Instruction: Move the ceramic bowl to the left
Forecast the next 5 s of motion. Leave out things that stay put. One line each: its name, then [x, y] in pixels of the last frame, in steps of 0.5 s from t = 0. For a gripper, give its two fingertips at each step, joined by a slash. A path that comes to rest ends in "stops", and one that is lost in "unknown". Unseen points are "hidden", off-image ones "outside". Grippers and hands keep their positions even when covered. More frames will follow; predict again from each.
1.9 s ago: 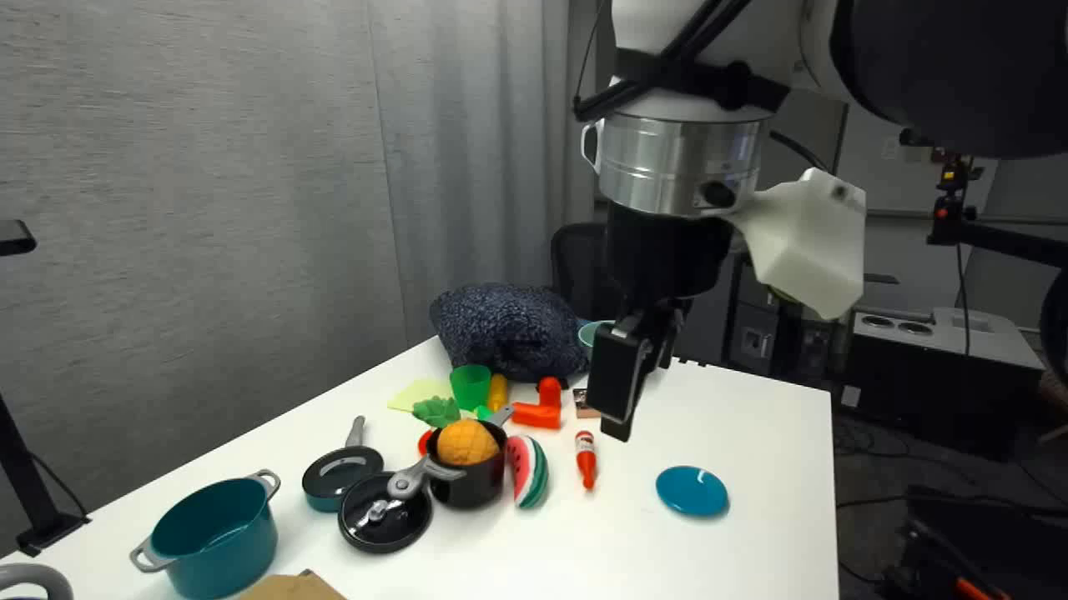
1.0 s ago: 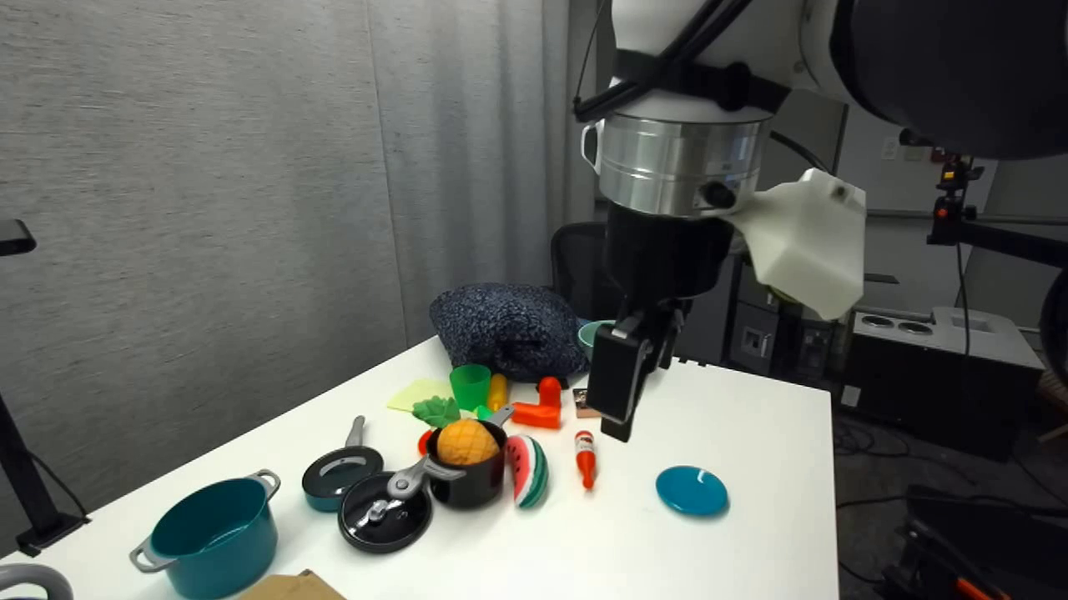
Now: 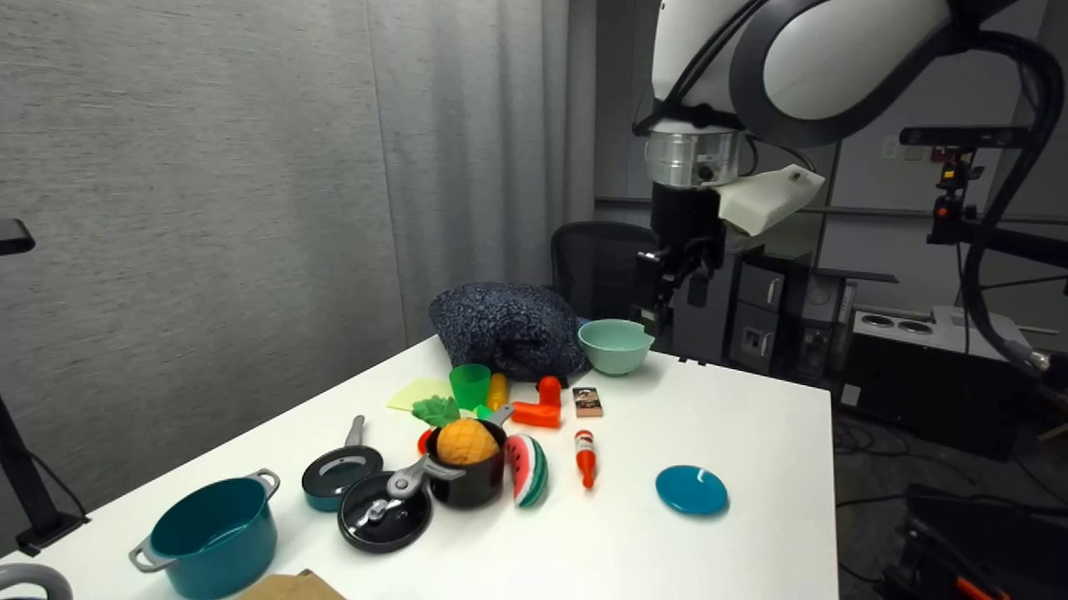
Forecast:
gripper: [694, 304]/[655, 332] [699, 299]/[655, 319] [716, 289]/[671, 308] [693, 304]/[640, 309] [719, 295]/[667, 293] [730, 286]/[678, 283] [749, 282]/[697, 287] [704, 286]/[657, 284] [654, 319]/[617, 305] [648, 331]/[624, 313] [631, 334]/[622, 312]

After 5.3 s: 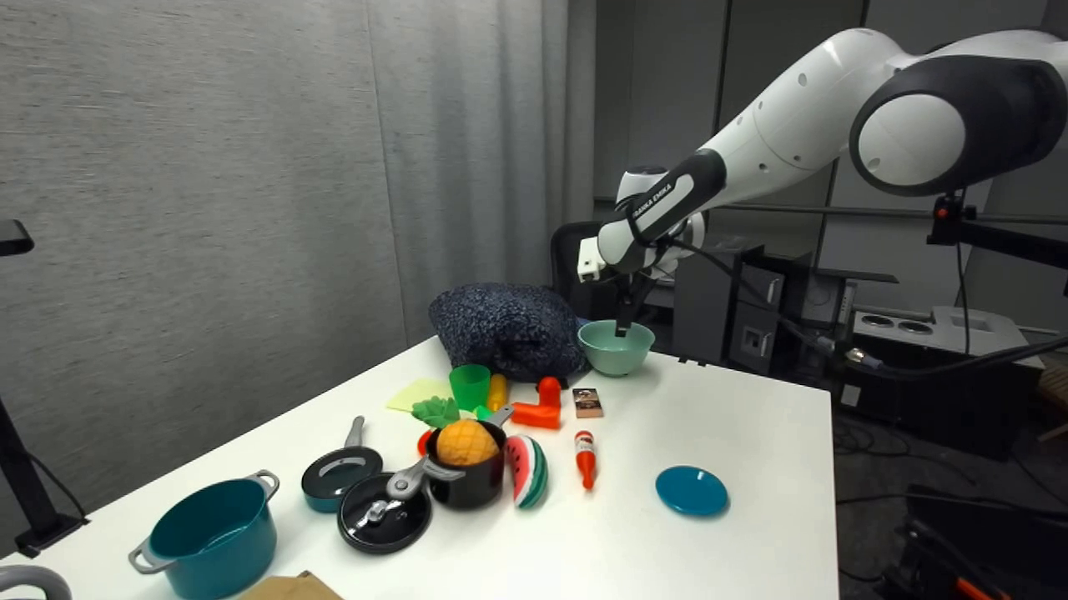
mint green ceramic bowl: [616, 347] [616, 347] [616, 347] [615, 351] [611, 360] [611, 360] [611, 360] [618, 371] [623, 381] stops
gripper: [622, 335]/[620, 310] [628, 338]/[632, 318] [628, 344]/[629, 340] [607, 356]/[607, 356] [606, 363]/[606, 363] [615, 344]/[615, 344] [630, 359]/[630, 359] [621, 387]/[621, 387] [616, 394]/[615, 394] [620, 377]/[620, 377] [633, 371]/[633, 370]

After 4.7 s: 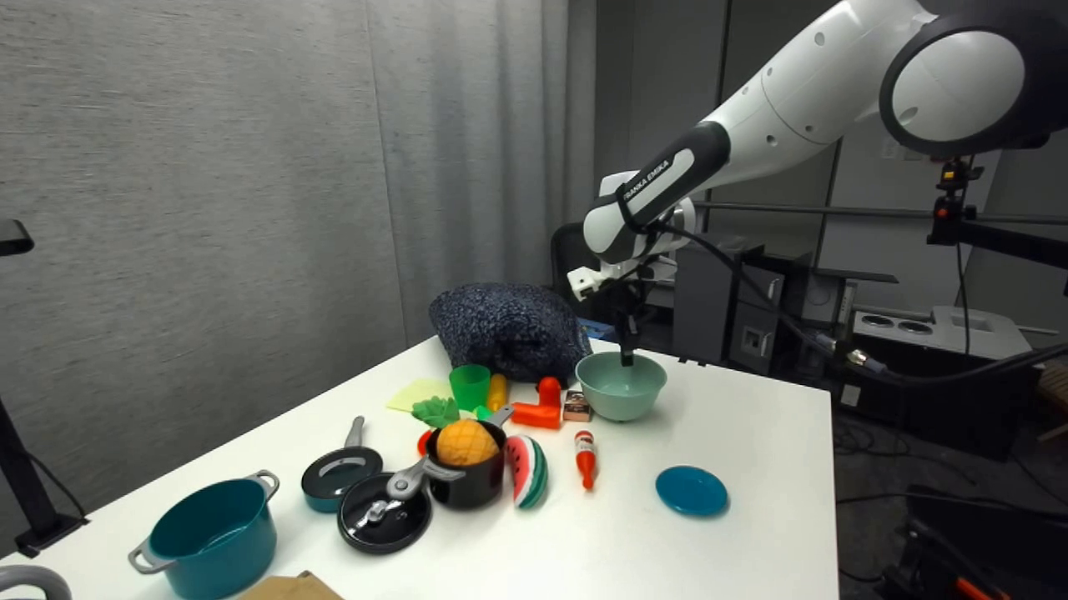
mint green ceramic bowl: [621, 385] [621, 385] [617, 393] [605, 424] [597, 460] [592, 484] [589, 490] stops
red toy ketchup bottle: [586, 458] [586, 458] [581, 462] [561, 475] [548, 487] [549, 494] stops
gripper: [629, 365]/[629, 364] [631, 381]/[631, 381] [614, 410]/[614, 410] [597, 437]/[597, 437] [576, 487]/[576, 486] [565, 510]/[564, 509] [558, 511]/[557, 511] [574, 397]/[574, 397] [602, 382]/[602, 382] [586, 406]/[586, 406] [574, 437]/[574, 436]

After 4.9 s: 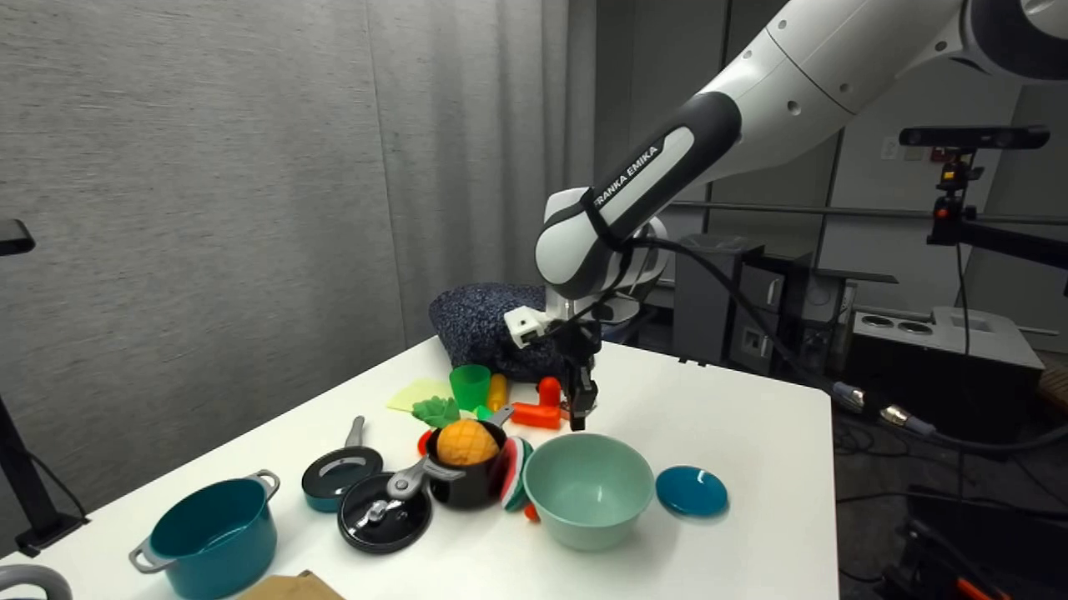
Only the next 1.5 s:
mint green ceramic bowl: [589, 490] [598, 510] [608, 530] [614, 543]
red toy ketchup bottle: [552, 495] [560, 493] [569, 490] [574, 488]
gripper: [579, 428]/[579, 428] [570, 465]/[569, 464] [580, 496]/[580, 495] [575, 440]/[575, 440]

